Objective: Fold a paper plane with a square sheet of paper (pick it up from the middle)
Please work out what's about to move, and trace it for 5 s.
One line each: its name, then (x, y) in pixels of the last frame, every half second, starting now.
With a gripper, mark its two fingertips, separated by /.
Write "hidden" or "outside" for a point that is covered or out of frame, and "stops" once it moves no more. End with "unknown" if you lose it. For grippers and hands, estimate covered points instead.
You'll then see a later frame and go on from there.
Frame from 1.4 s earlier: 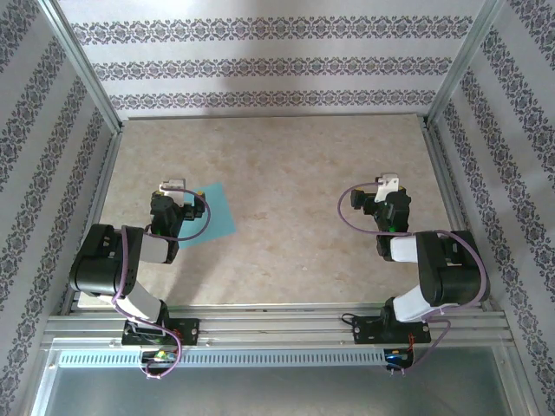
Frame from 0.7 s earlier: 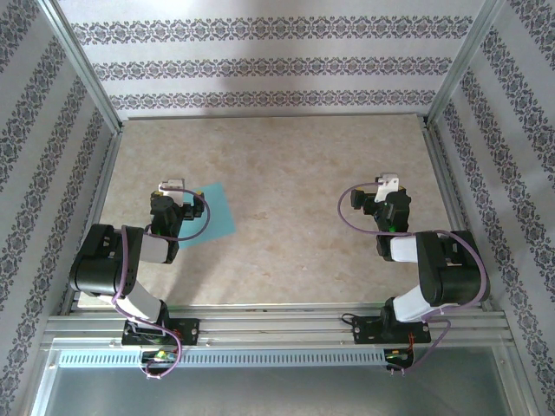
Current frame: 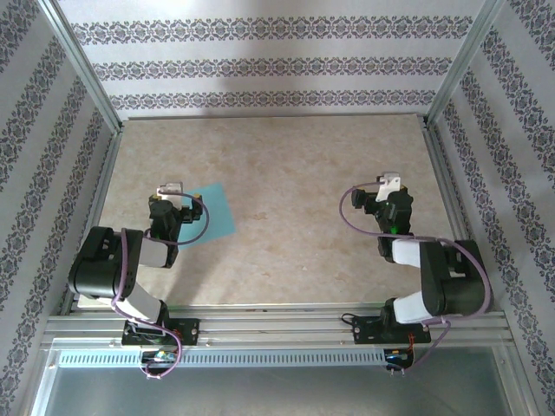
light blue paper sheet: (198, 215) (198, 215) (198, 215) (219, 223) (255, 237) (255, 237) (255, 237) (253, 237) (251, 237) (253, 235) (262, 227)
robot's left gripper: (164, 195)/(194, 195) (145, 169)/(176, 159) (188, 198)/(211, 185) (208, 214)/(231, 202) (258, 233)/(285, 227) (245, 232)/(274, 236) (245, 237)/(270, 241) (244, 237)/(269, 240) (237, 231)/(266, 233) (234, 238)/(262, 238) (238, 238)/(259, 238)
robot's right gripper: (360, 185)/(390, 185) (358, 158)/(386, 166) (301, 177)/(324, 187) (294, 178)/(316, 189) (319, 176)/(341, 190) (324, 192)/(349, 204) (321, 200)/(346, 210) stops

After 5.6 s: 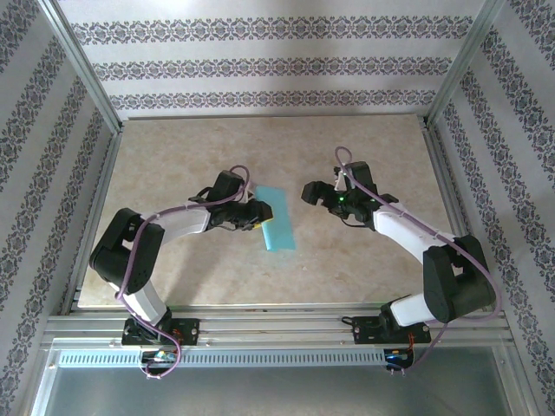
light blue paper sheet: (273, 218) (271, 222) (270, 224) (268, 224) (266, 223) (264, 223) (263, 222) stops
robot's left gripper: (267, 221)/(273, 218) (263, 223)/(269, 219) (259, 226)/(268, 221) (247, 226)/(264, 222) (248, 226)/(263, 224) (248, 225)/(264, 223) (239, 226)/(252, 223) (238, 226)/(250, 224) (238, 226)/(250, 224) (237, 225)/(250, 223) (234, 221)/(250, 217)
robot's right gripper: (304, 195)/(325, 205) (279, 216)/(286, 219) (272, 227)/(275, 228) (271, 227)/(274, 228) (271, 216)/(276, 219) (283, 207)/(288, 210) (284, 209)/(289, 212) (280, 213)/(285, 215) (270, 216)/(280, 221) (265, 219)/(272, 222) (267, 217)/(268, 217)

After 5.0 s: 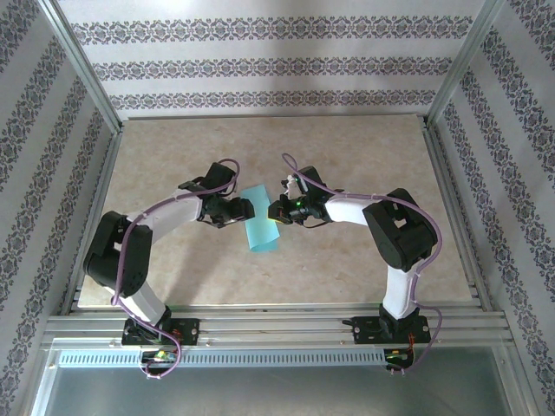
robot's left gripper: (235, 221)/(250, 217) (242, 228)/(254, 221) (243, 228)/(253, 223) (242, 229)/(254, 224) stops
robot's right gripper: (267, 217)/(268, 218) (265, 221)/(267, 222) (271, 214)/(278, 218) (284, 205)/(292, 209) (284, 205)/(292, 210) (282, 207)/(290, 212) (269, 218)/(275, 221) (266, 218)/(270, 220) (264, 219)/(267, 221) (266, 223)/(268, 225) (268, 225)/(269, 226)

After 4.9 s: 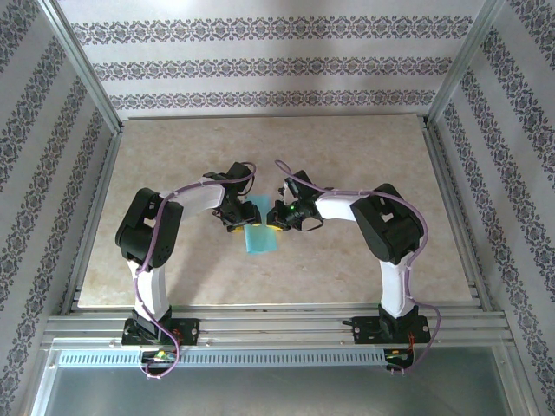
robot's left gripper: (241, 232)/(255, 229) (238, 220)/(253, 216) (259, 223)/(260, 223) (248, 232)/(250, 231) (248, 234)/(250, 233) (249, 241)/(250, 241) (246, 246)/(248, 245) (254, 247)/(255, 246) (250, 252)/(251, 252) (247, 232)/(249, 231) (252, 211)/(253, 211)

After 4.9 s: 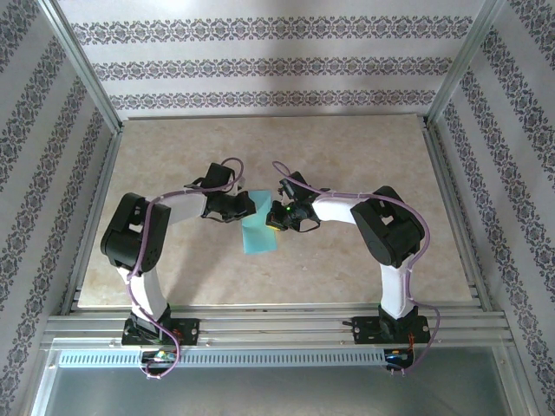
robot's left gripper: (254, 213)/(255, 212) (247, 213)/(248, 213) (243, 201)/(244, 200) (244, 199)/(245, 199) (232, 196)/(234, 195) (250, 199)/(251, 198) (253, 205)/(254, 205) stops
robot's right gripper: (270, 225)/(270, 226) (270, 225)/(270, 226) (270, 225)/(270, 225) (270, 225)/(270, 225) (271, 222)/(272, 222) (276, 218)/(277, 218) (277, 218)/(277, 218) (258, 216)/(259, 216) (254, 228)/(254, 228) (253, 228)/(254, 229) (257, 246)/(257, 246)

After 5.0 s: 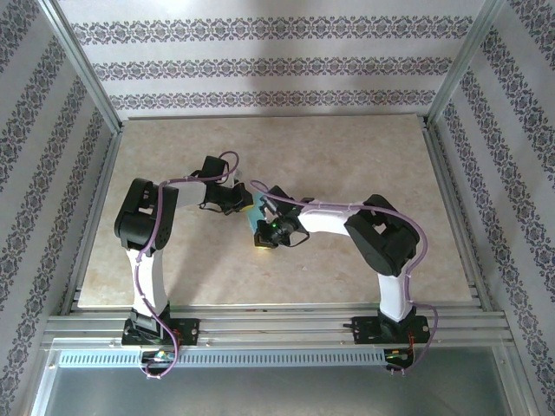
robot's left gripper: (252, 206)/(253, 205) (252, 204)/(255, 202) (251, 210)/(258, 205) (253, 214)/(258, 211) (253, 215)/(258, 212) (253, 215)/(258, 212) (254, 215)/(259, 212) (254, 214)/(260, 211) (255, 212)/(262, 210) (261, 218)/(269, 218) (267, 232)/(277, 236)
robot's right gripper: (257, 246)/(257, 246) (262, 232)/(264, 233) (281, 214)/(290, 219) (281, 221)/(290, 226) (279, 228)/(289, 233) (276, 231)/(281, 235) (278, 229)/(284, 233) (280, 232)/(283, 233) (284, 231)/(284, 231) (284, 235)/(284, 235) (281, 229)/(281, 229)

